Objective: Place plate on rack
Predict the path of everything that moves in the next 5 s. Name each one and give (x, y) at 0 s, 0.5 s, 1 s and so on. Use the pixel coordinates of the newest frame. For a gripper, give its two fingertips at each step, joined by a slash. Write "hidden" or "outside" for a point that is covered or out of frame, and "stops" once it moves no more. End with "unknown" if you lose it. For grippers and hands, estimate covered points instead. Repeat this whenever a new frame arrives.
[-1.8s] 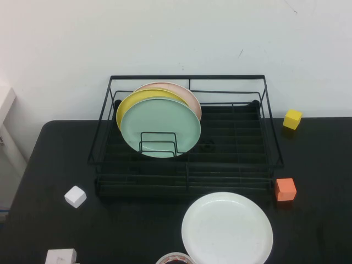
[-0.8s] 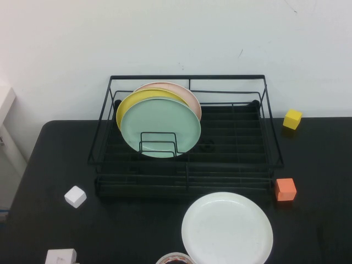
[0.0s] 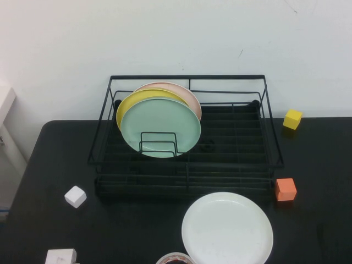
white plate: (227, 231) (227, 231) (227, 231) (227, 231) (227, 231) (226, 231) (223, 233) (210, 233) (162, 220) (134, 206) (122, 147)
robot's left gripper: outside outside outside (43, 233)/(43, 233) (66, 236)/(66, 236) (69, 235)/(69, 235) (68, 235)/(68, 235) (86, 246)/(89, 245) (96, 244)/(121, 235) (106, 226)/(112, 228) (87, 150)/(93, 157)
robot's right gripper: outside outside outside outside (313, 246)/(314, 246) (261, 248)/(273, 248) (256, 254)/(262, 254) (248, 235)/(248, 235) (199, 206)/(199, 205) (179, 197)/(182, 192) (190, 120)/(200, 85)

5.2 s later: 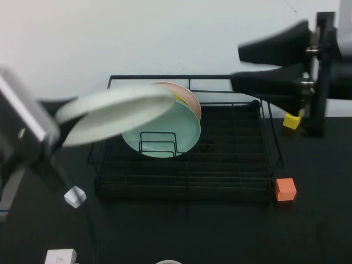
white plate: (115, 115) (141, 114) (162, 118) (158, 136) stops
robot's left gripper: (85, 106)/(90, 114) (127, 92)/(130, 99) (155, 105)/(156, 111) (150, 113)/(155, 129) (117, 48)/(126, 57) (13, 47)/(14, 47) (64, 189)/(64, 189) (78, 212)/(78, 212) (33, 207)/(33, 207) outside outside
robot's right gripper: (228, 98)/(234, 72) (264, 156)/(264, 156) (269, 175)/(269, 175) (273, 191)/(273, 191) (314, 202)/(314, 202) outside outside outside stops

